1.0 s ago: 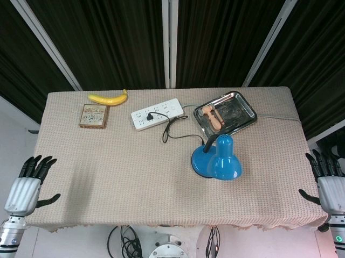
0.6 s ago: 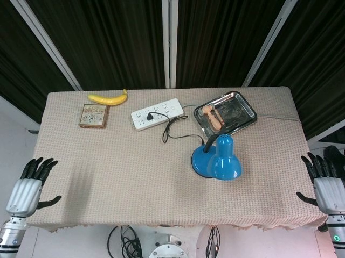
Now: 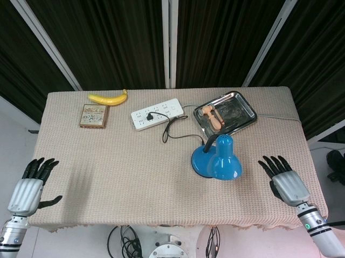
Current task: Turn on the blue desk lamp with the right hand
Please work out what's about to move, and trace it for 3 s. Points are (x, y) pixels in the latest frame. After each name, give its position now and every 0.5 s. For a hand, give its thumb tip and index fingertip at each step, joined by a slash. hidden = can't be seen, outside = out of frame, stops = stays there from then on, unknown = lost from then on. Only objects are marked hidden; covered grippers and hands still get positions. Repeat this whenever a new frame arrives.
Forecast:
right robot hand: (271, 181)/(259, 161) (246, 178)/(234, 160) (232, 177)/(220, 161) (229, 178)/(216, 165) (228, 179)/(215, 167) (235, 177)/(222, 162) (277, 175)/(267, 155)

